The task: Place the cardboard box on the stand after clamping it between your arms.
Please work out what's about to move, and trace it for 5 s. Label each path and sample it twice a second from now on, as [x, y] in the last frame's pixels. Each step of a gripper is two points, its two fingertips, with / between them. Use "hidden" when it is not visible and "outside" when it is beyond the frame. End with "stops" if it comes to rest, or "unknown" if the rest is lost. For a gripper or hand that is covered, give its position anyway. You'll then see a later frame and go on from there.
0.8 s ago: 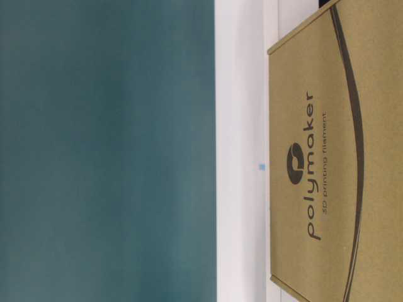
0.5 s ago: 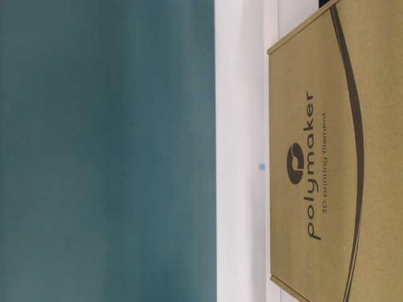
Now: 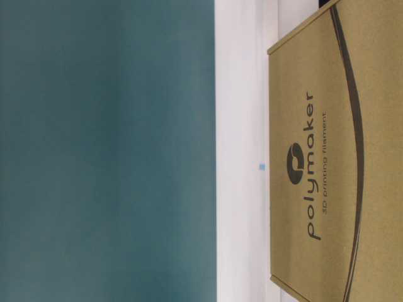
brown cardboard box: [372, 165] [372, 165] [367, 166] [362, 167] [316, 167] [249, 159] [224, 160] [206, 160] [215, 155] [222, 158] [216, 163]
left gripper: outside outside outside outside outside outside outside [190, 284]/[193, 293] [203, 267]/[206, 273] [214, 258]/[216, 265] [208, 256]/[211, 262]
right gripper: outside outside outside outside [306, 30]/[309, 20] [234, 23]/[237, 14] [212, 34]/[215, 25] [202, 43]/[205, 33] [228, 43]/[233, 33] [230, 53]/[233, 45] [224, 64]/[228, 58]

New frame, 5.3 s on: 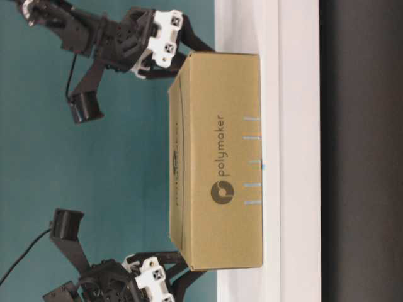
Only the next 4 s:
left gripper: [209, 255]/[212, 262] [201, 264]/[206, 271] outside outside outside outside outside outside outside
right gripper: [220, 67]/[224, 60] [225, 44]/[229, 38] [174, 11]/[190, 7] outside outside outside outside outside outside

